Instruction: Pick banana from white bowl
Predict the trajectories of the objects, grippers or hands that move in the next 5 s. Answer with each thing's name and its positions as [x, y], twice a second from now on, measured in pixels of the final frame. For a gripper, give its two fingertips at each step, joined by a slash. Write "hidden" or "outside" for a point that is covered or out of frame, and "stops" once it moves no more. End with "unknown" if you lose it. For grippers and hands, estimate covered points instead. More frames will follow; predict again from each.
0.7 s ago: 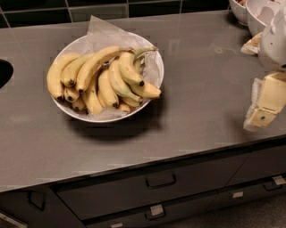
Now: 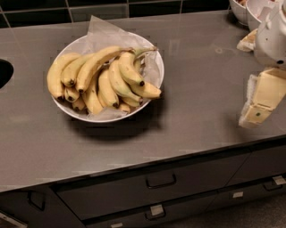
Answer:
robot gripper: [246, 126]/[239, 48] [230, 121]/[227, 46] [214, 117]/[214, 43] [192, 111]/[196, 40] [159, 104]/[169, 38] [134, 100]/[147, 41] [121, 100]/[134, 46] [122, 98]/[135, 49] [123, 97]/[137, 53] [124, 96]/[138, 57] [123, 96]/[139, 59]

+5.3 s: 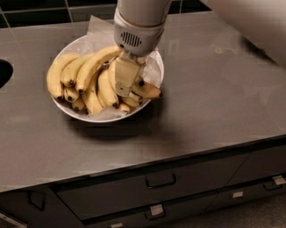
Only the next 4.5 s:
yellow banana: [131, 66] [131, 66] [131, 66] [131, 66] [131, 66] [132, 65] [140, 65] [153, 66] [171, 65] [180, 54]
robot gripper: [122, 96]/[140, 60] [119, 95]/[137, 61] [119, 96]/[136, 63] [122, 91]/[135, 63] [125, 86]/[135, 64] [125, 83]/[134, 65] [135, 82]/[143, 65] [150, 82]/[157, 65] [168, 81]/[175, 64] [168, 74]/[177, 56]

